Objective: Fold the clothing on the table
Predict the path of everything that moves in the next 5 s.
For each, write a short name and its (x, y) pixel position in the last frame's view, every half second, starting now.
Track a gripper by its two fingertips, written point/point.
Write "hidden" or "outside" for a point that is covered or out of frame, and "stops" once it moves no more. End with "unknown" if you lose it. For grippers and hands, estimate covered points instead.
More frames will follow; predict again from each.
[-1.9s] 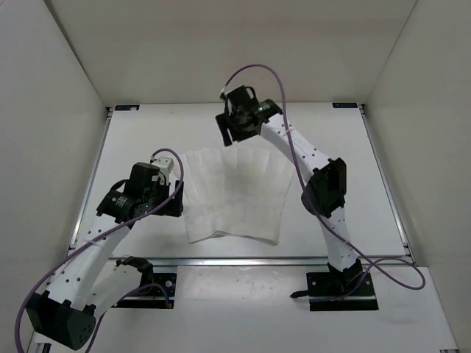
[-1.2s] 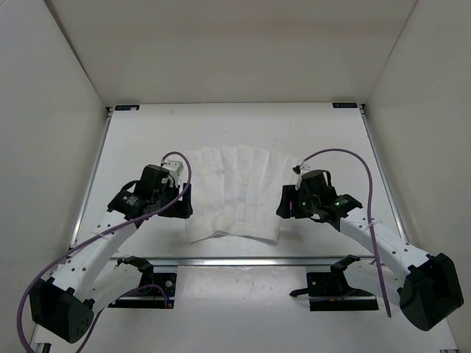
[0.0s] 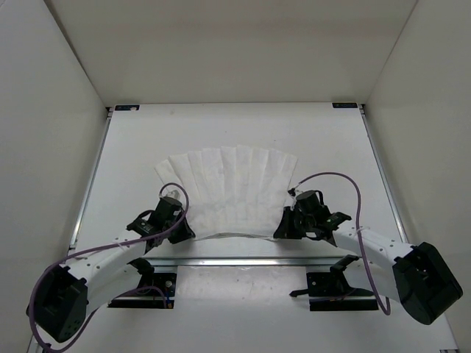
white pleated skirt: (230, 189) (230, 170) (233, 181) (231, 132) (235, 167) (235, 197) (235, 199) (236, 196) (236, 193) stops
robot's left gripper: (194, 234)/(194, 234) (191, 158)/(191, 158) (191, 133)/(191, 133) (190, 122)/(190, 122) (198, 223)/(198, 223) (190, 228)/(190, 228) (191, 205)/(191, 205) (188, 185)/(188, 185) (175, 167)/(189, 159) (179, 202)/(192, 196) (188, 206)/(197, 202)
robot's right gripper: (275, 235)/(275, 235) (280, 171)/(280, 171) (274, 133)/(274, 133) (281, 116)/(281, 116) (279, 221)/(279, 221) (283, 232)/(283, 232) (298, 209)/(298, 209) (276, 182)/(276, 182) (284, 161)/(292, 163) (290, 180)/(292, 180) (282, 190)/(284, 191)

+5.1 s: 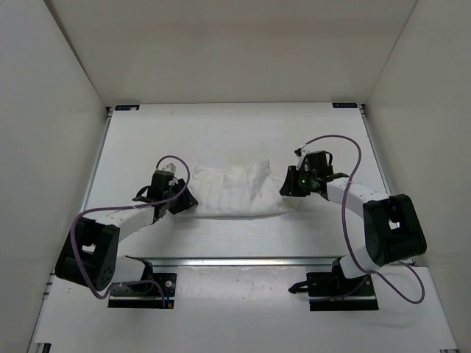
white pleated skirt: (236, 192) (239, 193) (240, 193) (240, 193) (240, 192) (240, 191) (241, 193) (244, 200) (244, 207) (237, 196) (237, 190)
robot's left gripper: (189, 205)/(198, 202) (191, 203)/(199, 200) (191, 203)/(199, 200) (191, 203)/(199, 200) (192, 202)/(200, 199) (192, 202)/(201, 199) (193, 202)/(201, 198) (197, 203)/(197, 203) (199, 202)/(199, 202) (195, 208)/(195, 208) (190, 195)/(202, 191)
robot's right gripper: (279, 193)/(282, 193) (284, 204)/(284, 204) (286, 211)/(291, 212) (278, 210)/(283, 210) (277, 202)/(283, 201) (280, 193)/(287, 192) (279, 205)/(279, 205) (287, 219)/(287, 219) (288, 234)/(288, 234) (281, 213)/(281, 213) (286, 171)/(296, 170)

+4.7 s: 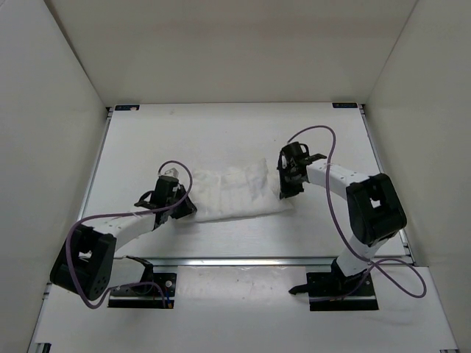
white pleated skirt: (234, 192) (239, 189) (241, 188) (243, 187) (244, 186) (243, 184) (238, 182) (229, 184) (227, 184) (225, 183) (226, 180)
robot's left gripper: (191, 209)/(197, 207) (186, 200)/(199, 195) (181, 223)/(195, 217) (195, 218)/(195, 218) (196, 217)/(196, 217) (208, 210)/(208, 210) (213, 206)/(213, 206) (213, 206)/(213, 206) (204, 209)/(209, 207) (191, 208)/(199, 204) (181, 206)/(190, 202)
robot's right gripper: (281, 196)/(281, 196) (292, 182)/(304, 182) (294, 202)/(305, 206) (290, 200)/(300, 204) (291, 193)/(292, 193) (288, 175)/(288, 175) (240, 175)/(240, 175) (215, 199)/(215, 199) (209, 198)/(213, 196) (234, 176)/(234, 176) (225, 197)/(225, 197)

